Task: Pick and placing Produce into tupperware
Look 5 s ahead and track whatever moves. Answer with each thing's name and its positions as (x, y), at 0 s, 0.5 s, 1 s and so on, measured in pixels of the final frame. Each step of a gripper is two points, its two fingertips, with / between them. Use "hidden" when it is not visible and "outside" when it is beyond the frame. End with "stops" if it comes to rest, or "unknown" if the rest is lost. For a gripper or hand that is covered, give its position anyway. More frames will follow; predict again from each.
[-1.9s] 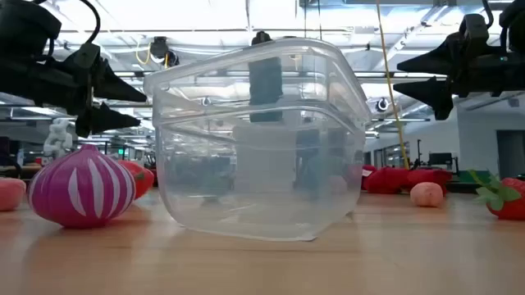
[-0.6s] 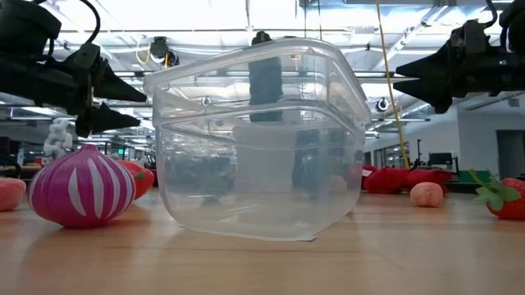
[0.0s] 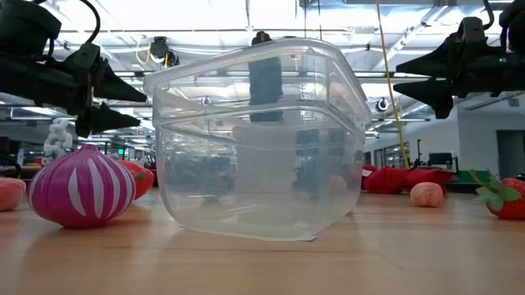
robot's left gripper: (142, 123)/(147, 100) (145, 114)/(146, 82) (143, 23)/outside (110, 80)/(111, 57) (117, 92)/(123, 81) (118, 93)/(127, 84) stops
robot's right gripper: (395, 79)/(393, 95) outside/(409, 23) outside (366, 31)/(356, 48) (368, 83)/(360, 90) (358, 73)/(346, 77) (374, 84)/(356, 92) (369, 129)/(355, 133) (357, 136)/(335, 137) (370, 141)/(328, 134) (360, 163)/(313, 152)

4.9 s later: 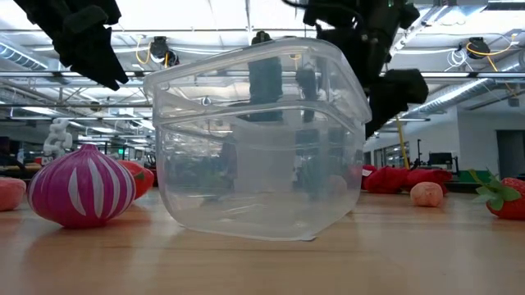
green toy watermelon: (318, 175) (318, 175) (318, 175) (321, 175) (321, 175) (321, 175) (321, 175) (320, 174) (319, 174) (319, 158) (318, 141)
robot's right gripper: (357, 152)/(312, 142) (359, 186)/(310, 173) (353, 186)/(306, 173) (353, 186)/(307, 173) (353, 186)/(308, 173) (361, 194)/(316, 181) (352, 194)/(310, 178) (343, 191)/(310, 178) (340, 190)/(310, 178) (336, 187)/(308, 172) (328, 154)/(304, 141)

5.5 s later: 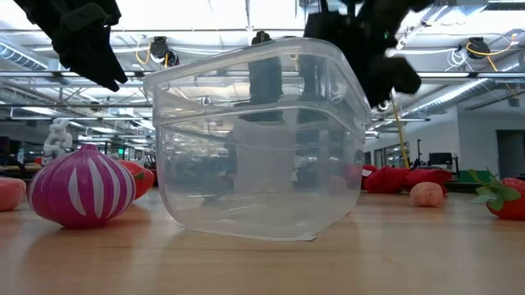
green toy watermelon: (317, 125) (293, 44) (279, 38) (279, 60) (286, 102) (286, 124) (286, 127) (285, 132) (289, 158) (294, 173) (294, 173)
robot's right gripper: (325, 114)/(301, 106) (293, 44)/(272, 50) (270, 42)/(251, 57) (288, 65)/(273, 86) (290, 120)/(279, 130) (301, 138)/(286, 151) (296, 133)/(282, 149) (295, 132)/(281, 148) (299, 124)/(279, 148) (321, 29)/(282, 82) (398, 91)/(364, 92)

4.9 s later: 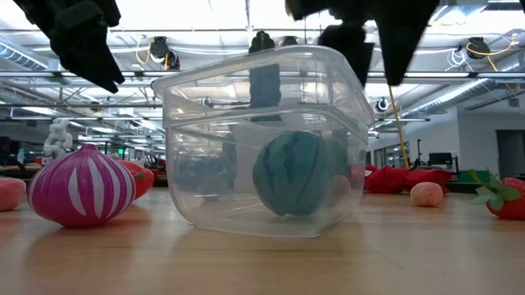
robot's left gripper: (119, 93)/(125, 83) (121, 94)/(122, 83) (129, 89)/(132, 77) (136, 83)/(139, 69) stops
robot's right gripper: (400, 90)/(366, 94) (397, 85)/(374, 87) (452, 137)/(434, 137) (434, 127)/(416, 136) (437, 125)/(417, 136) (434, 123)/(409, 134) (409, 111)/(400, 130) (418, 161)/(415, 167) (430, 206)/(420, 197) (431, 206)/(415, 197) (430, 206)/(416, 197)

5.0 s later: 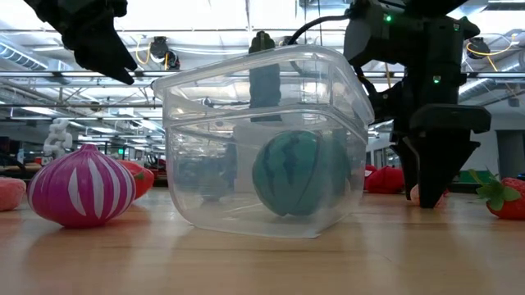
small pink toy peach: (427, 194) (427, 194) (429, 192) (412, 169) (361, 118) (309, 66) (286, 89) (277, 107) (284, 123) stops
robot's right gripper: (430, 206)/(416, 197) (430, 205)/(421, 199) (433, 204)/(428, 201) (430, 180)/(427, 179) (347, 69)/(346, 78) (298, 56)/(296, 72) (281, 102)/(279, 113) (278, 117)/(277, 126) (280, 136)/(279, 143) (275, 134)/(275, 141) (275, 133)/(276, 141)

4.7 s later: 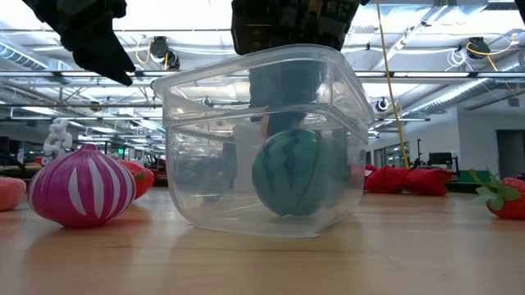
green toy watermelon: (294, 173) (294, 173) (294, 173) (295, 171) (300, 164) (307, 173) stops
small pink toy peach: (280, 125) (281, 124) (283, 124) (283, 129) (286, 142) (277, 154) (257, 195) (272, 194) stops
clear plastic tupperware: (265, 141) (265, 141) (265, 141) (267, 138) (274, 127) (275, 139) stops
robot's left gripper: (134, 85)/(136, 72) (134, 85)/(136, 72) (134, 85)/(136, 72) (134, 85)/(136, 72) (134, 85)/(136, 72) (134, 85)/(136, 72) (134, 85)/(136, 72) (134, 85)/(136, 71) (177, 102)/(176, 94) (136, 163)/(140, 158) (154, 126)/(158, 105)
robot's right gripper: (275, 134)/(275, 141) (276, 133)/(277, 141) (276, 132)/(277, 139) (277, 141)/(277, 147) (277, 157)/(277, 162) (276, 145)/(273, 156) (265, 80)/(259, 108) outside outside outside outside

